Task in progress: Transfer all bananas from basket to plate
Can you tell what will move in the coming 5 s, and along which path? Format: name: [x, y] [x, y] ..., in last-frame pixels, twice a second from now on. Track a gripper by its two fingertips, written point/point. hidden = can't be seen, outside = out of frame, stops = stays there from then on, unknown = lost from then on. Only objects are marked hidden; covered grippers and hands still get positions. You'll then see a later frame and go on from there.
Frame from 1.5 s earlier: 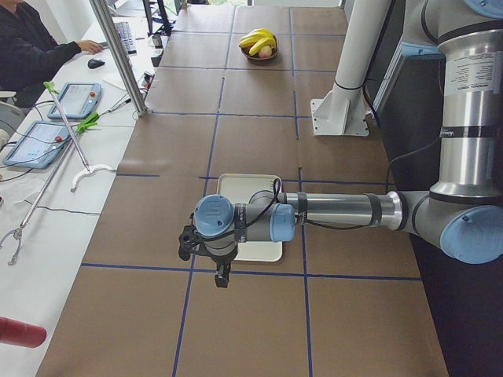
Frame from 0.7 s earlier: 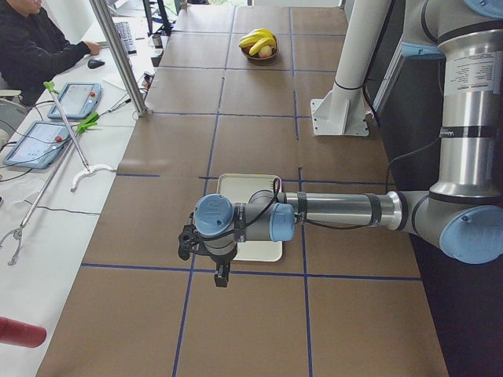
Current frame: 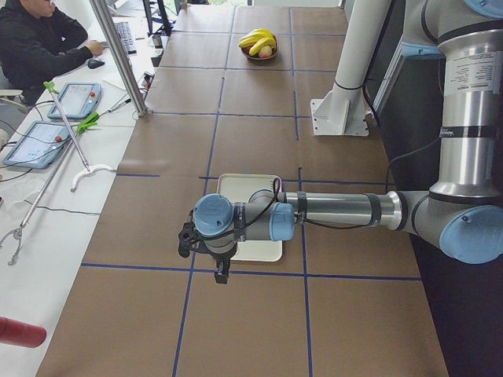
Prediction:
yellow banana: [262, 44] [262, 44] [262, 44] [262, 44] [262, 44] [262, 44] [262, 44] [262, 44] [261, 39] [260, 33] [260, 26]
robot's right gripper: outside outside [247, 7]/[243, 2] [251, 19]/[247, 13] [263, 31]/[258, 25] [269, 39]/[264, 34] [270, 40]/[264, 35] [270, 41]/[265, 36] [270, 41]/[266, 37] [269, 39]/[266, 36] [267, 23]/[265, 22]

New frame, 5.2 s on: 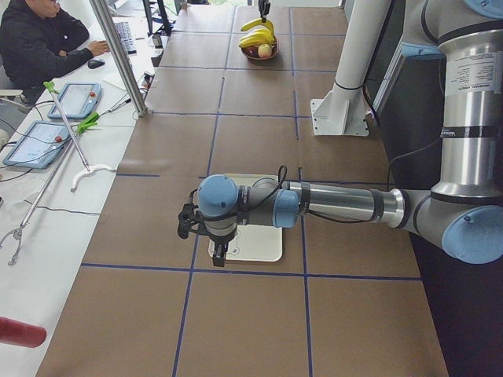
yellow banana: [259, 24] [252, 42] [249, 57] [255, 65] [261, 73] [263, 77] [263, 78] [259, 87] [245, 116] [231, 144] [237, 193]
robot's left gripper: [222, 259]/[227, 230] [209, 221]/[212, 196] [210, 169]/[209, 147] [226, 118]/[221, 97] [239, 89]/[233, 68] [253, 84]/[248, 64] [258, 84]/[253, 66] [256, 81]/[254, 74] [248, 87]/[247, 80] [225, 134]/[224, 128] [230, 210]/[229, 203]
robot's right gripper: [265, 21]/[263, 20] [255, 36]/[254, 35] [255, 55]/[255, 54] [262, 66]/[262, 67] [268, 75]/[268, 76] [270, 77]/[269, 78] [270, 77]/[270, 78] [271, 76]/[271, 77] [272, 71]/[271, 74] [267, 60]/[268, 61] [263, 58]/[264, 54]

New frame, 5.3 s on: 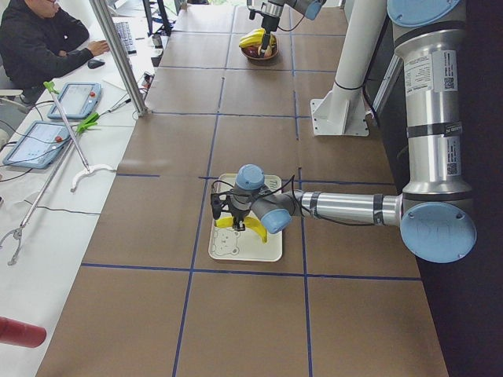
yellow banana: [244, 225] [244, 231] [244, 235] stops
robot's left gripper: [235, 226]/[234, 219] [236, 230]/[235, 223] [237, 237]/[236, 218] [234, 221]/[231, 199] [233, 195]/[231, 172] [232, 186]/[230, 164] [232, 180]/[230, 158] stops
robot's right gripper: [263, 57]/[263, 53] [263, 57]/[263, 52] [262, 56]/[262, 51] [256, 45]/[256, 39] [257, 21]/[255, 15] [266, 11]/[264, 5] [268, 16]/[267, 10] [268, 20]/[267, 14] [265, 26]/[265, 21] [267, 29]/[267, 24] [270, 29]/[270, 25]

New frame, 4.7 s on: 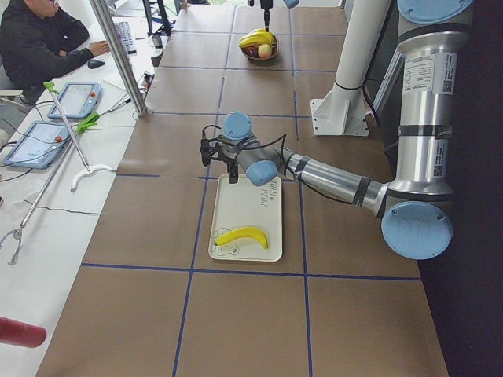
yellow banana: [258, 35] [258, 35] [258, 35] [257, 30] [254, 22] [251, 13] [244, 21] [234, 36] [234, 49] [243, 61] [252, 72]
robot's left gripper: [232, 179]/[230, 157] [232, 179]/[230, 157] [232, 180]/[230, 157] [232, 180]/[230, 158] [232, 180]/[230, 158] [232, 180]/[230, 158] [232, 178]/[230, 156] [227, 150]/[221, 129] [233, 113]/[226, 92] [240, 94]/[234, 74] [249, 85]/[244, 66]
robot's right gripper: [269, 29]/[268, 25] [270, 29]/[270, 26] [268, 30]/[269, 26] [267, 31]/[267, 28] [265, 28]/[265, 26] [261, 12]/[261, 10] [251, 8]/[250, 7] [237, 28]/[237, 27] [251, 58]/[250, 57] [266, 74]/[264, 72] [268, 77]/[267, 75]

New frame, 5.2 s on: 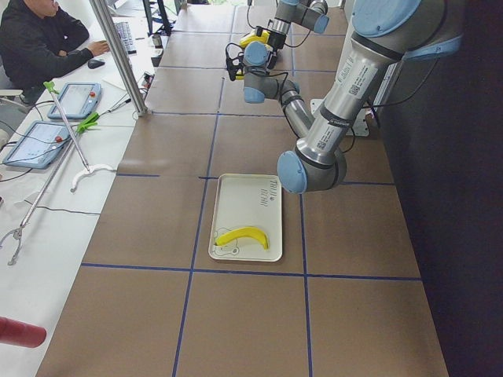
yellow banana: [255, 75] [256, 76] [256, 76] [252, 81] [251, 119] [250, 160] [249, 201] [248, 209] [247, 212] stops
robot's left gripper: [251, 83]/[246, 64] [252, 82]/[248, 65] [251, 78]/[249, 71] [246, 82]/[245, 75] [237, 126]/[235, 119] [240, 176]/[238, 169] [243, 208]/[241, 201] [243, 217]/[240, 204] [246, 189]/[242, 170] [241, 150]/[236, 132] [245, 139]/[240, 121]
robot's right gripper: [268, 77]/[267, 75] [268, 77]/[267, 75] [269, 76]/[267, 74] [271, 70]/[267, 66] [265, 55]/[263, 52] [259, 49]/[258, 46] [257, 50]/[257, 46] [256, 49]/[255, 45] [255, 43]/[254, 38] [259, 27]/[256, 22] [263, 20]/[259, 14]

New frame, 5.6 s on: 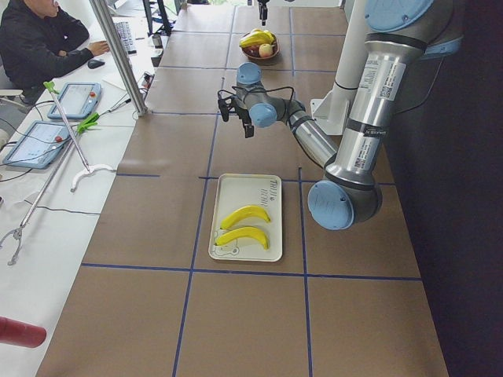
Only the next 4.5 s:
yellow banana: [256, 38] [256, 38] [256, 38] [256, 38] [256, 37] [256, 34] [256, 32] [253, 22] [247, 15] [239, 38]
robot's left gripper: [248, 137]/[242, 119] [246, 137]/[241, 120] [246, 137]/[241, 120] [246, 137]/[241, 120] [246, 138]/[241, 120] [246, 137]/[241, 119] [246, 136]/[241, 119] [246, 136]/[241, 119] [246, 134]/[241, 117] [246, 122]/[240, 104]
robot's right gripper: [265, 23]/[262, 16] [263, 27]/[261, 21] [262, 31]/[260, 26] [262, 32]/[260, 27] [262, 34]/[260, 29] [262, 34]/[261, 30] [262, 32]/[261, 30] [262, 15]/[261, 12] [253, 10]/[252, 8] [248, 40]/[249, 39]

